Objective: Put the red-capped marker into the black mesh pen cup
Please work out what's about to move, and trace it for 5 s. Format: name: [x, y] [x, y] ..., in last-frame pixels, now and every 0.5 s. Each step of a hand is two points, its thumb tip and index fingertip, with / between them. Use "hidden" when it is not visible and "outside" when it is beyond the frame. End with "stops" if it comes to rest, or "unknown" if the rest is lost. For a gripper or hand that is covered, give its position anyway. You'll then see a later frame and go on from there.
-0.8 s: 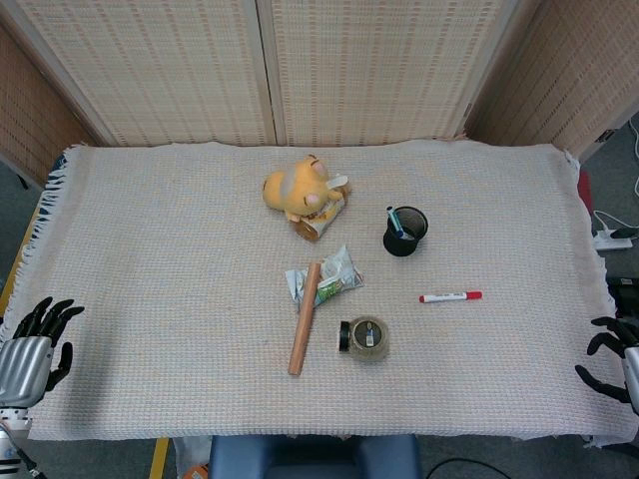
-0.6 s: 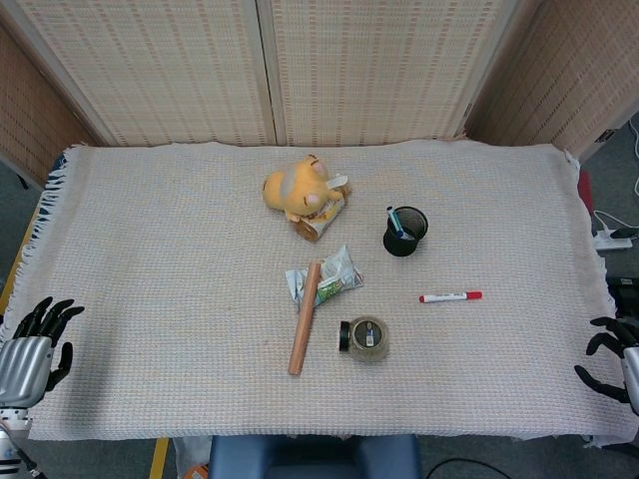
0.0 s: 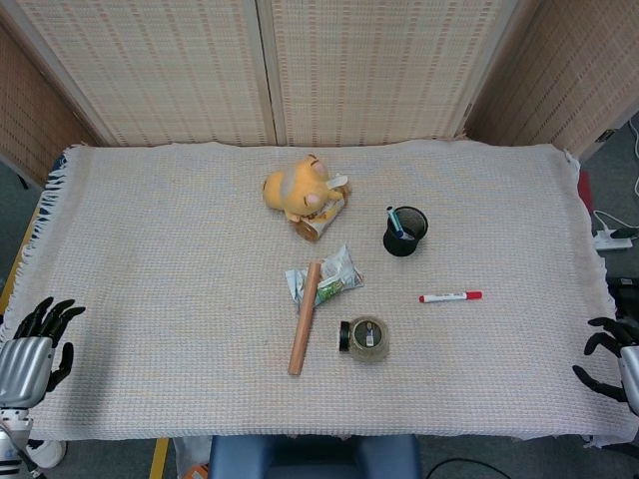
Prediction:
red-capped white marker: [450, 296] [450, 296] [450, 296] [450, 296] [450, 296] [450, 296] [450, 297] [447, 293] [436, 277] [419, 240] [407, 214]
right robot hand: [573, 366]/[585, 353] [520, 328]/[525, 311] [473, 303]/[471, 282] [439, 300]/[435, 281] [434, 303]/[430, 286] [432, 304]/[429, 290] [433, 304]/[432, 293] [429, 300]/[429, 289] [417, 283]/[419, 271] [406, 243]/[409, 227] [397, 213]/[403, 201]

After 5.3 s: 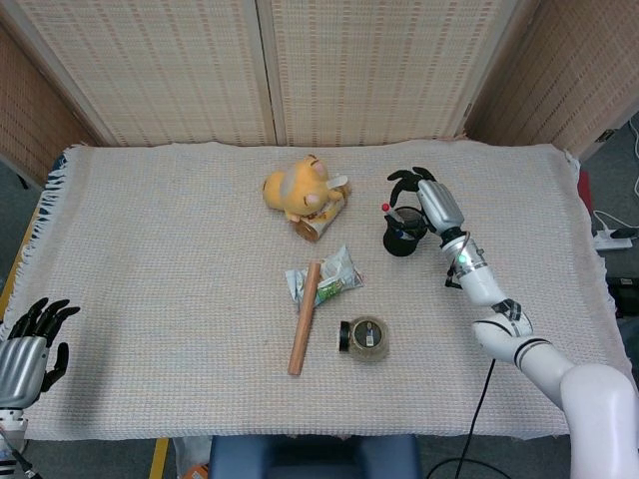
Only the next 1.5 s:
red-capped white marker: [398, 219] [400, 229] stops
left robot hand: [64, 343]/[80, 308] [66, 344]/[83, 309] [70, 345]/[87, 311] [77, 347]/[95, 314]
right robot hand: [386, 217]/[392, 206] [387, 225]/[385, 179] [408, 245]/[392, 201] [517, 339]/[524, 315]

